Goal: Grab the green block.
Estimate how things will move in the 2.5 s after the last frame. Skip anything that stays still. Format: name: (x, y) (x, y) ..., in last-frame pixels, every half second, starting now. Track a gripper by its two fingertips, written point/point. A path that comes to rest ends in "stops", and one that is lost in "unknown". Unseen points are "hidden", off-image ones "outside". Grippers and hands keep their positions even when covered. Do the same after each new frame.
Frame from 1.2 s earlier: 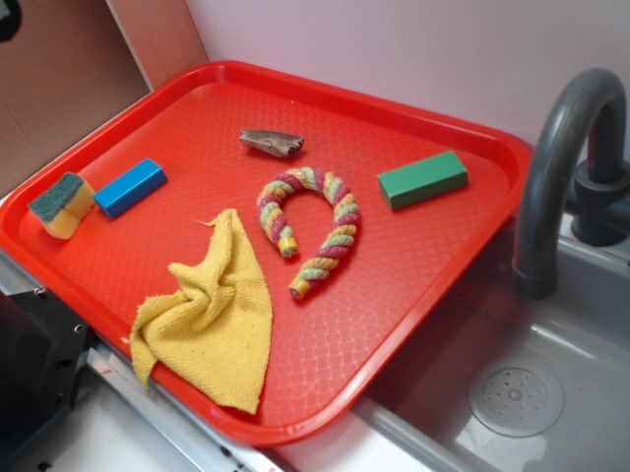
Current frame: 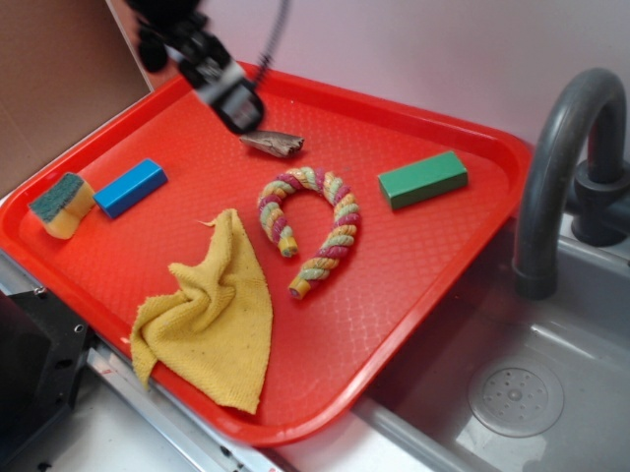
green block: (423, 180) (423, 180) (423, 180) (425, 182) (422, 185) (374, 119)
robot's right gripper: (209, 83)/(237, 117) (307, 101)/(340, 129) (380, 142)/(415, 182) (399, 164)/(435, 209) (408, 176)/(434, 209) (355, 119)/(388, 150)

